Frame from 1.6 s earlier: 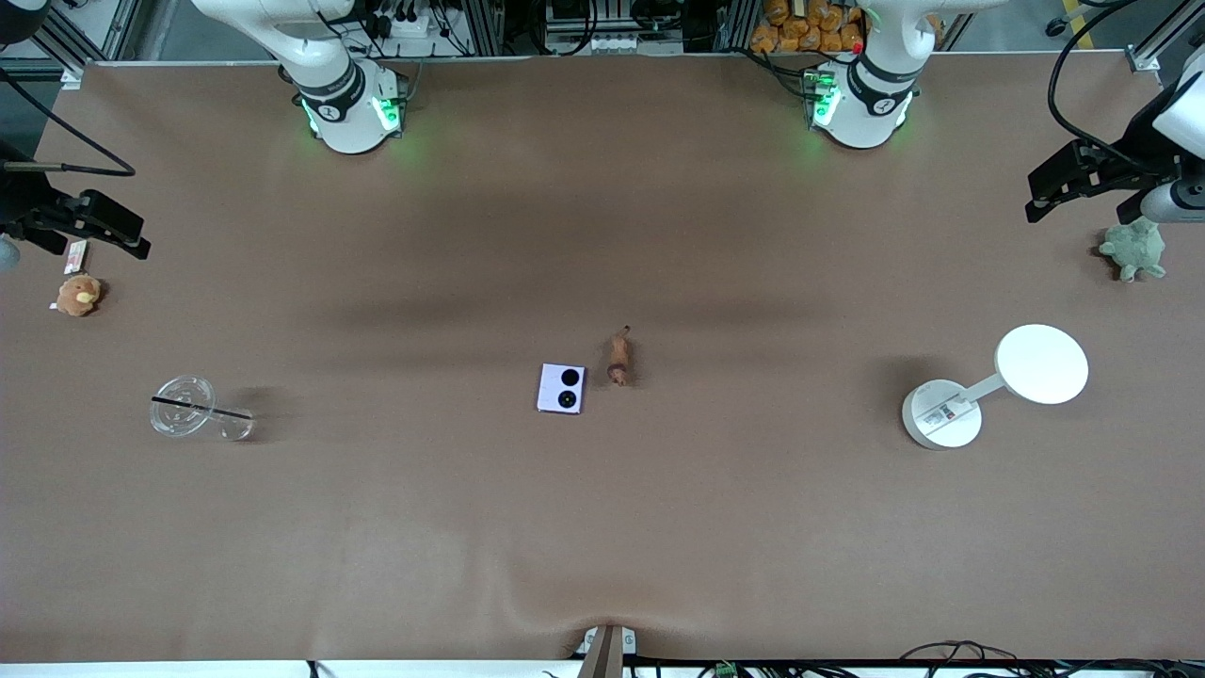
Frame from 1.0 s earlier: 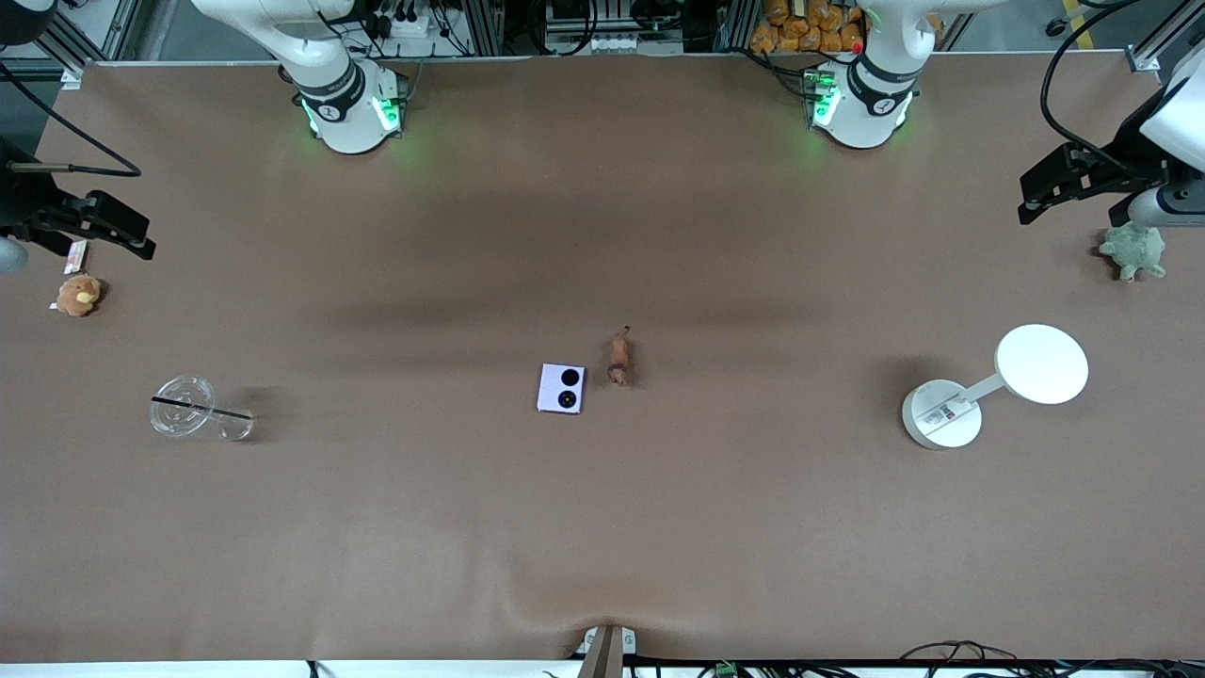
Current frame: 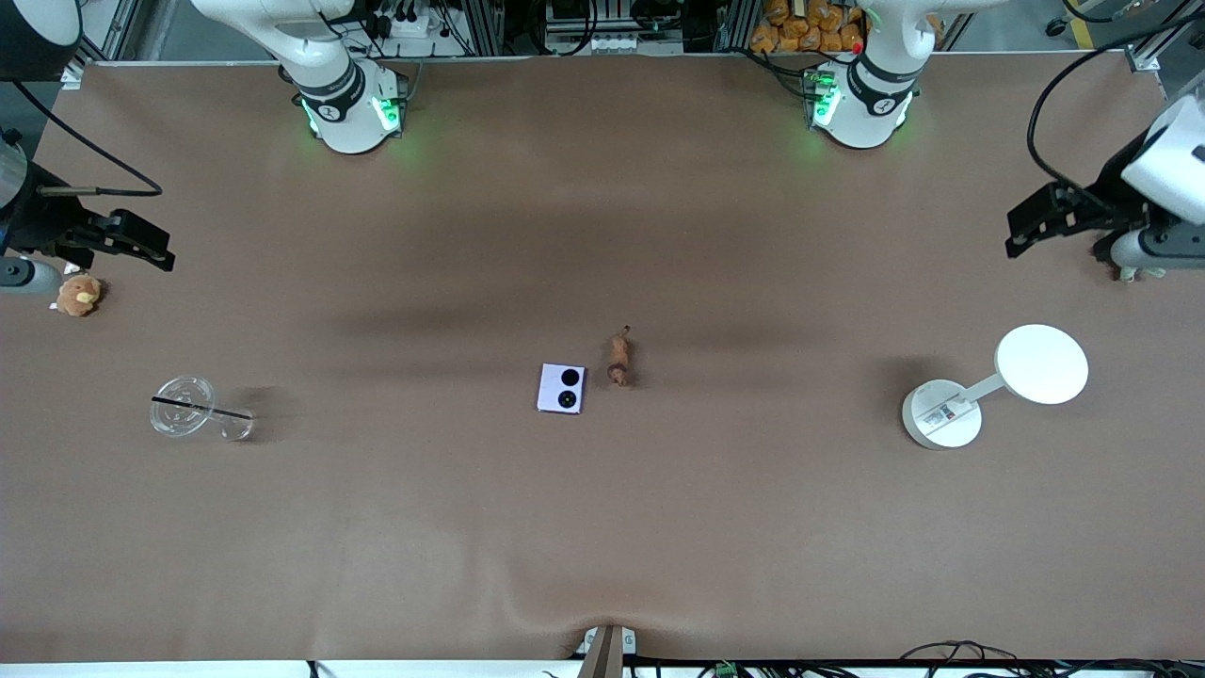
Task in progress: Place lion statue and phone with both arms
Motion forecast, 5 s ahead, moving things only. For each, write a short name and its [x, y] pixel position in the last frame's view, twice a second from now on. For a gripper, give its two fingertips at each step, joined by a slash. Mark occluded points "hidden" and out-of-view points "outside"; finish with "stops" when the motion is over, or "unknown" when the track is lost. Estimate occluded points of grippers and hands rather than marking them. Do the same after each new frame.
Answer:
robot's left gripper: [1012, 254]/[1093, 256] [972, 300]/[1048, 304] [877, 336]/[947, 335] [757, 354]/[820, 348] [651, 357]/[708, 344] [636, 369]/[690, 357] [615, 386]/[666, 373] [600, 387]/[649, 374] [594, 380]/[638, 370] [612, 383]/[631, 379] [670, 426]/[690, 421]
robot's right gripper: [95, 261]/[169, 263] [108, 271]/[181, 272] [120, 273]/[194, 273] [126, 276]/[198, 276] [140, 282]/[211, 281] [161, 311]/[229, 310] [161, 312]/[229, 311] [206, 327]/[268, 324] [348, 359]/[396, 355] [432, 382]/[477, 381] [485, 381]/[530, 380]

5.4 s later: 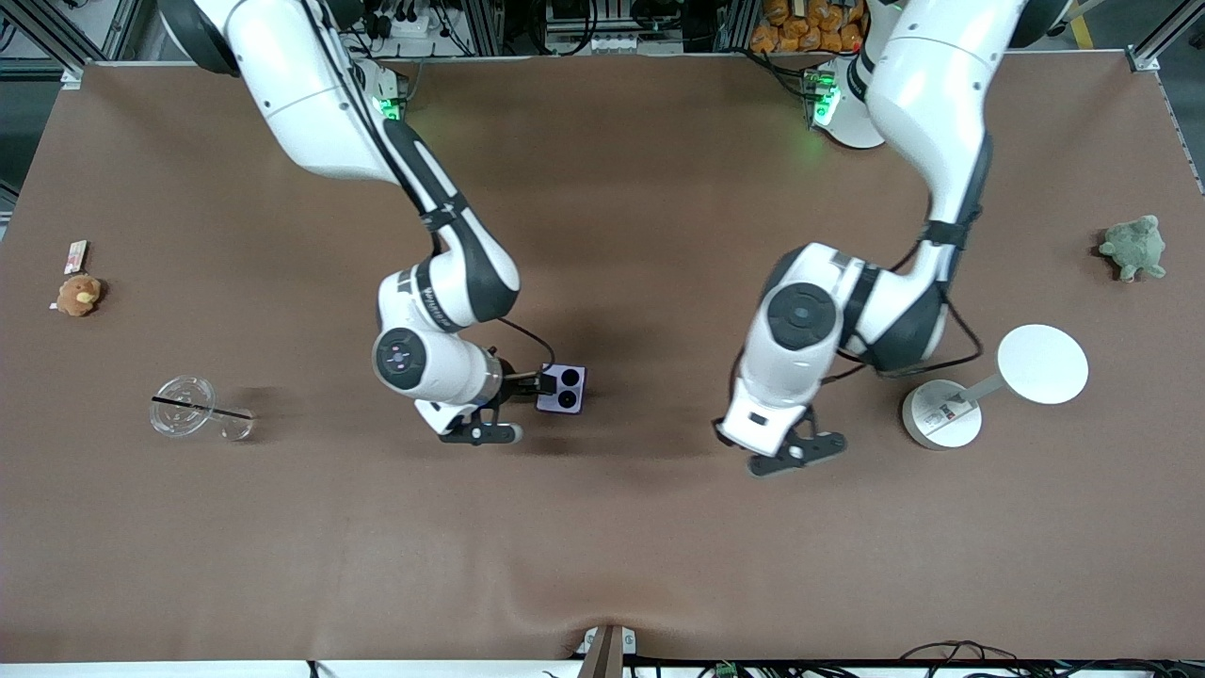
brown lion statue: hidden hidden [830, 401] [854, 407] [876, 410] stops
lavender flip phone: [561, 388] [561, 388] [561, 388] [561, 388] [560, 389] [526, 407] [370, 429] [300, 424] stops
robot's left gripper: [743, 445]/[764, 439] [797, 452]/[818, 445] [809, 443]/[829, 437] [843, 443]/[863, 437] [862, 443]/[882, 439] [869, 440]/[890, 437] [872, 445]/[925, 438] [895, 438]/[958, 430] [940, 395]/[1011, 382] [998, 346]/[1074, 333] [1062, 264]/[1149, 256]
robot's right gripper: [501, 389]/[548, 388] [535, 391]/[583, 384] [531, 396]/[579, 390] [533, 391]/[581, 390] [536, 387]/[583, 388] [517, 401]/[558, 405] [356, 427]/[400, 427] [267, 424]/[310, 419] [266, 419]/[311, 414] [245, 440]/[298, 433] [125, 423]/[197, 416]

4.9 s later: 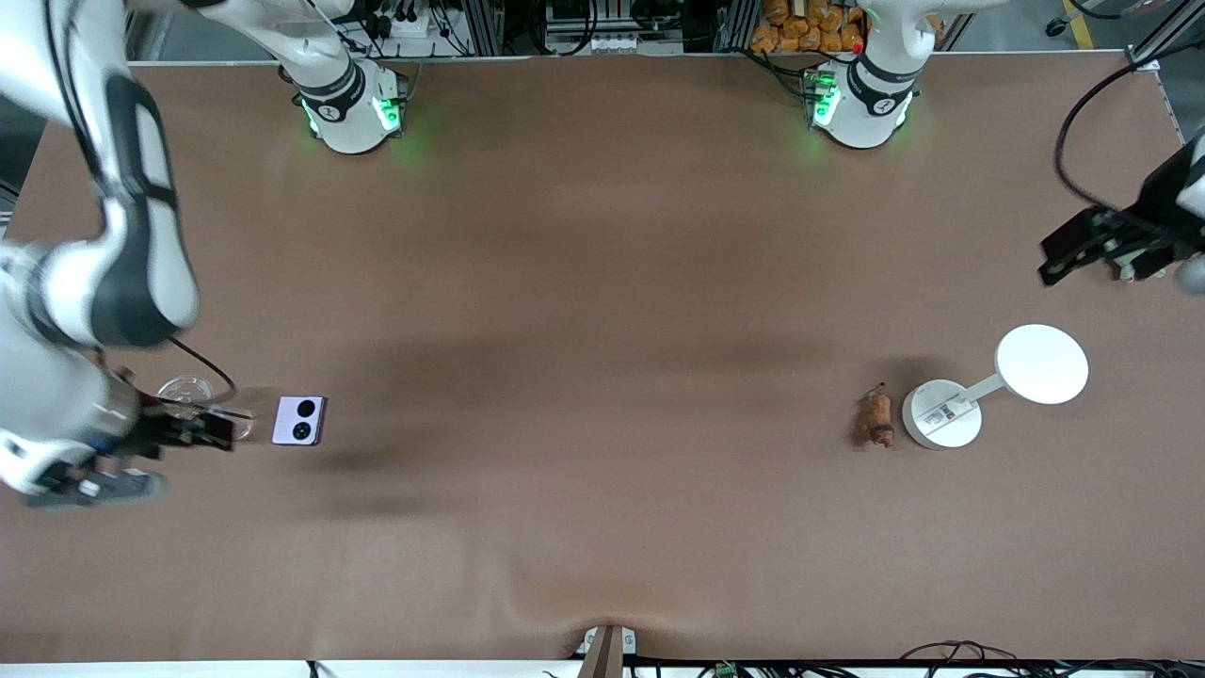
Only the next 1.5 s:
robot's left gripper: [1049, 280]/[1134, 271] [1069, 233]/[1153, 227] [1064, 223]/[1146, 219] [1058, 224]/[1139, 219]
robot's right gripper: [157, 449]/[224, 442] [54, 321]/[133, 317] [44, 254]/[120, 256] [54, 246]/[129, 248]

